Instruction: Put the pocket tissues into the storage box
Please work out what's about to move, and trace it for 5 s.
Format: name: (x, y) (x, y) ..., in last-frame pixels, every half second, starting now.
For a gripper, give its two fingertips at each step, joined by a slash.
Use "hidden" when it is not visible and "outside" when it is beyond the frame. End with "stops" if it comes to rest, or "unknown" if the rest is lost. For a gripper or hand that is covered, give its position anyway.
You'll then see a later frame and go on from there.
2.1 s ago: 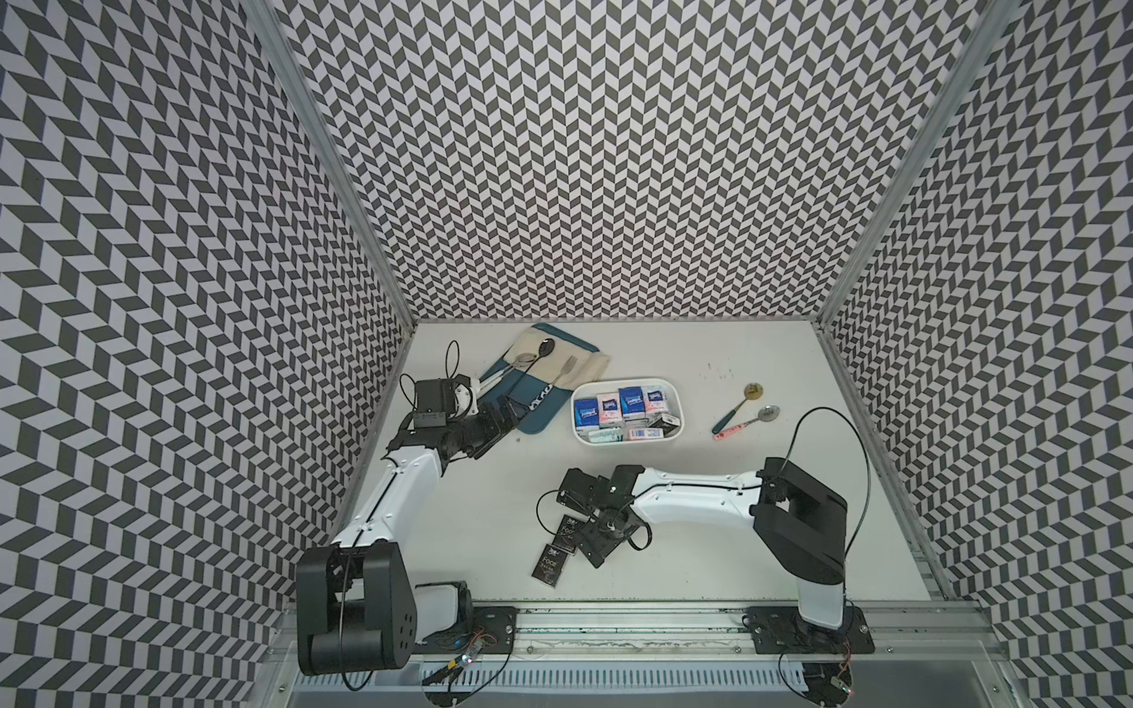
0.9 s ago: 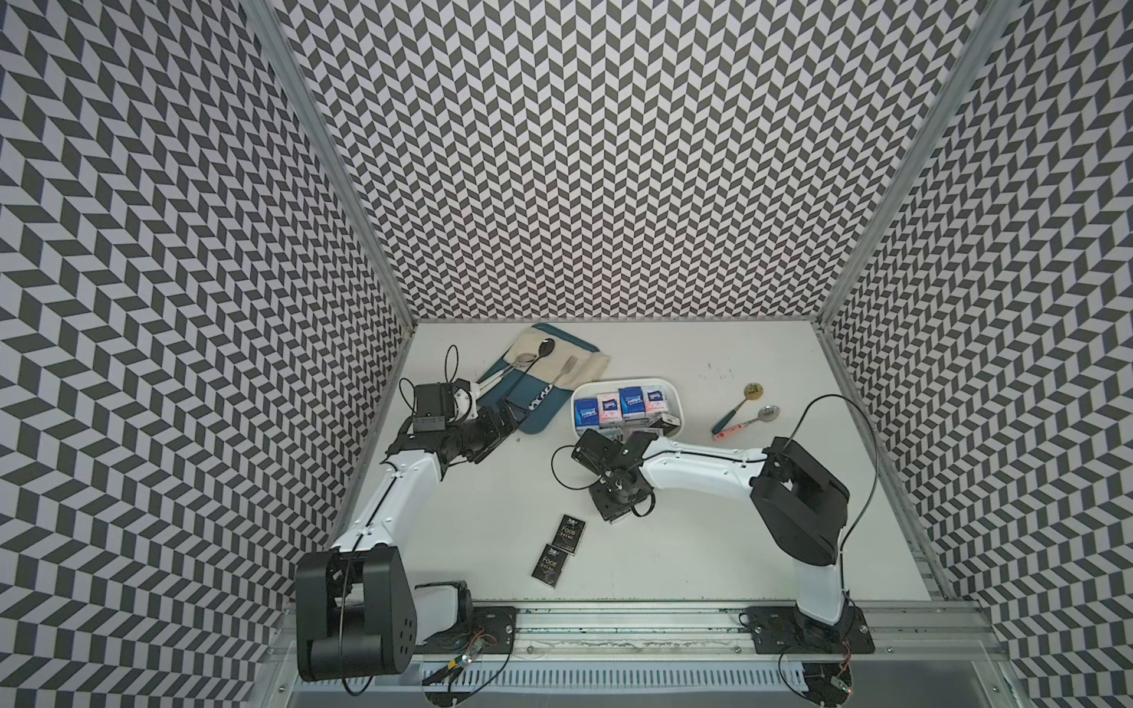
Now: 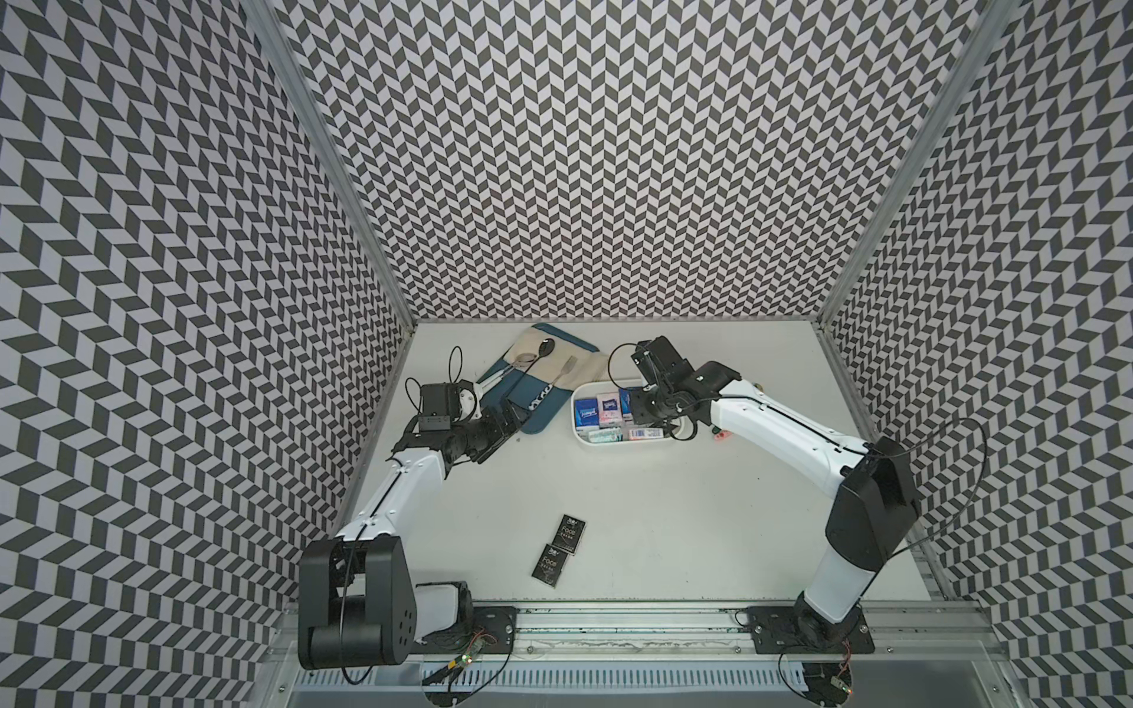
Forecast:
black pocket tissue pack: (568, 533) (568, 533) (568, 533) (568, 533) (568, 533) (568, 533) (568, 533) (571, 527) (582, 501) (594, 474) hidden
robot's left gripper: (505, 438)/(532, 414) (504, 438)/(532, 415) (504, 437)/(532, 414) (504, 440)/(533, 417) (502, 453)/(532, 430) (529, 501)/(571, 493) (548, 519)/(592, 528) (556, 523)/(589, 533) (563, 525)/(582, 531) (585, 472)/(603, 477) (617, 399)/(636, 399)
robot's right gripper: (631, 408)/(650, 405) (629, 408)/(647, 406) (628, 413)/(655, 409) (628, 412)/(655, 408) (575, 494)/(600, 477) (593, 473)/(633, 458) (656, 431)/(698, 430) (662, 432)/(704, 432) (668, 430)/(710, 430) (676, 423)/(718, 425) (686, 417)/(727, 421)

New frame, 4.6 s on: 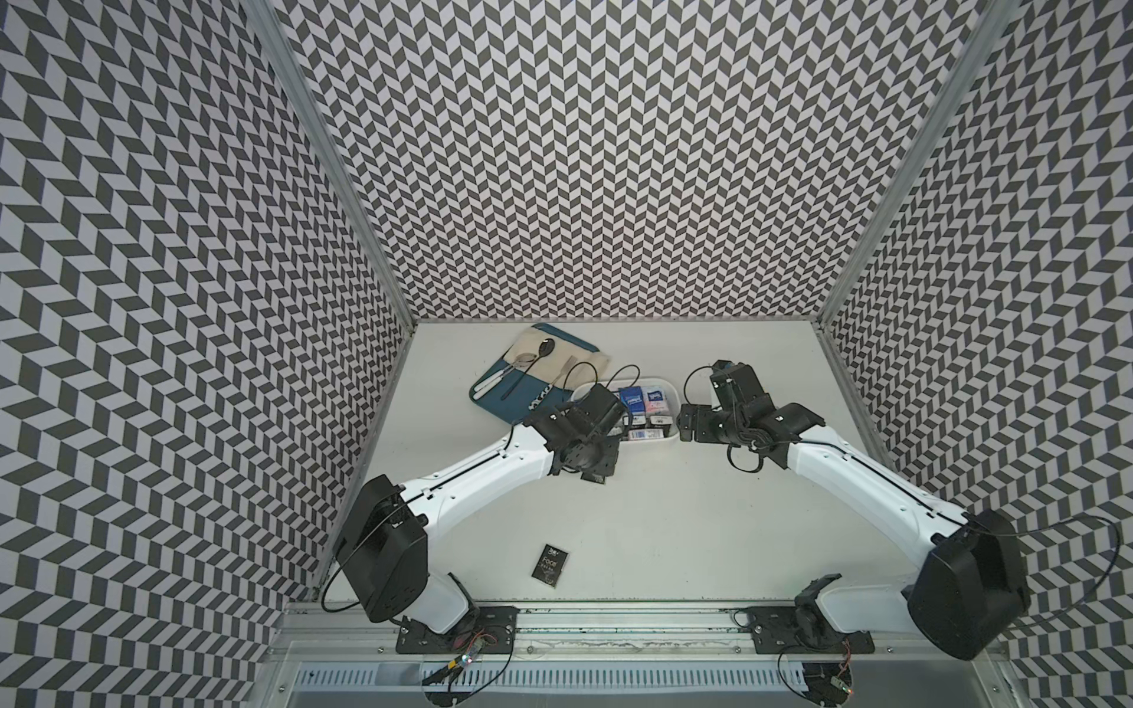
black pocket tissue pack: (597, 469) hidden hidden hidden hidden (632, 402) stops
robot's left gripper: (590, 455)/(608, 458) (623, 393)/(641, 393) (630, 380)/(648, 378) (627, 389)/(645, 386) (618, 402)/(645, 397) (590, 370)/(633, 361) (547, 460)/(592, 463) (547, 524)/(591, 537) (533, 546)/(574, 558) (526, 562)/(563, 576) (541, 559)/(558, 565)

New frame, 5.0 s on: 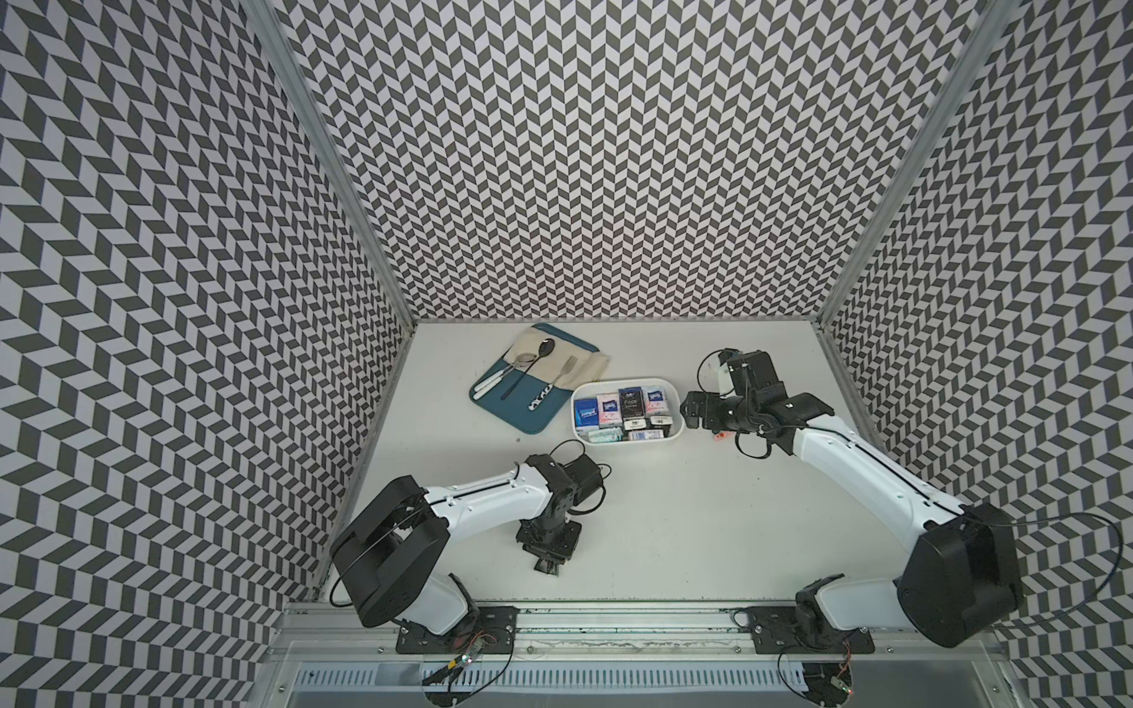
black pocket tissue pack: (551, 558) (595, 471) (621, 426) (625, 424) (631, 422) (638, 419) (649, 414) (668, 405) stops
robot's left gripper: (543, 556)/(560, 562) (593, 470)/(609, 470) (616, 416)/(628, 412) (620, 423)/(631, 417) (620, 421)/(631, 413) (618, 419)/(633, 409) (586, 412)/(615, 392) (531, 419)/(563, 399) (512, 423)/(545, 402) (470, 404)/(509, 389) (452, 409)/(495, 402)
robot's right gripper: (683, 408)/(723, 412) (677, 407)/(711, 409) (650, 433)/(664, 430) (622, 437)/(634, 430) (617, 426)/(637, 417) (623, 420)/(630, 417) (649, 410)/(654, 409) (668, 403)/(673, 402) (669, 406)/(680, 405) (700, 366)/(734, 368) (763, 422)/(796, 429)

